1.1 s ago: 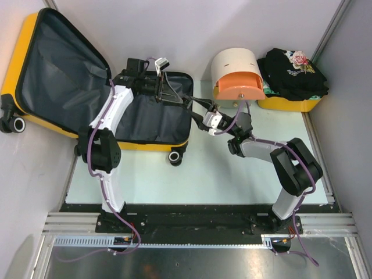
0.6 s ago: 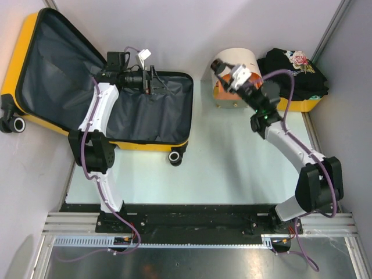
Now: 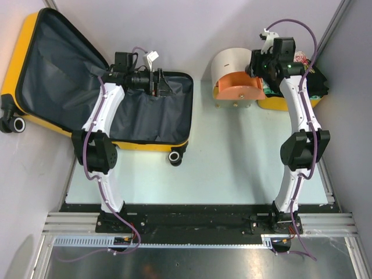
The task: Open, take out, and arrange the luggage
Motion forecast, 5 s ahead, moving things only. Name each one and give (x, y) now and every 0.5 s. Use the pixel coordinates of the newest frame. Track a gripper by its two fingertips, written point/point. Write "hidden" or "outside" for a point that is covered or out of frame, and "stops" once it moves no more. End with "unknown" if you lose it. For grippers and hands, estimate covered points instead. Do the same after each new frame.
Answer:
small dark bottle: (249, 70) (245, 80) hidden hidden hidden hidden hidden hidden hidden hidden hidden
orange cabinet drawer: (240, 87) (240, 87) (240, 87) (240, 87) (239, 86) (238, 84) (237, 80) (236, 77) stops
robot's left gripper: (167, 92)/(176, 94) (168, 92)/(176, 94) (167, 92)/(176, 94) (168, 93)/(176, 95) (167, 90)/(176, 92) (166, 91)/(175, 93) (165, 93)/(174, 96) (162, 92)/(172, 95) (140, 80)/(154, 84) (125, 90)/(143, 95) (128, 121)/(146, 127)
robot's right gripper: (248, 72)/(256, 71) (245, 83)/(253, 83) (242, 83)/(254, 84) (245, 86)/(256, 86) (242, 95)/(247, 94) (238, 83)/(242, 82) (232, 78)/(236, 77) (227, 78)/(233, 75) (226, 66)/(241, 58) (243, 84)/(263, 78) (251, 123)/(271, 120)

